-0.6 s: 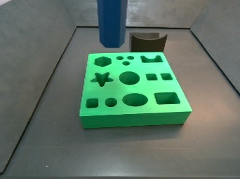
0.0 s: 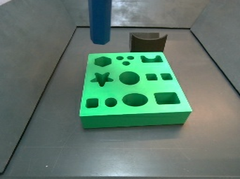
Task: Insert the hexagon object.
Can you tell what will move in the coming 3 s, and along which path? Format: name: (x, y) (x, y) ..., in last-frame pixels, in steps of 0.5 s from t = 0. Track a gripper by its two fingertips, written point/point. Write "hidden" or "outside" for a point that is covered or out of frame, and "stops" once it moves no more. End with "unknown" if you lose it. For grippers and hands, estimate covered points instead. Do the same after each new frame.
blue hexagonal peg: (100, 10) (99, 20) (99, 33) (101, 33) (103, 36) (104, 40) (105, 42)
robot gripper: outside (86, 6)/(110, 10) (86, 18)/(108, 24) (89, 19)/(111, 25) (91, 22)/(113, 27) (93, 26)/(115, 32) (94, 29)/(116, 34)

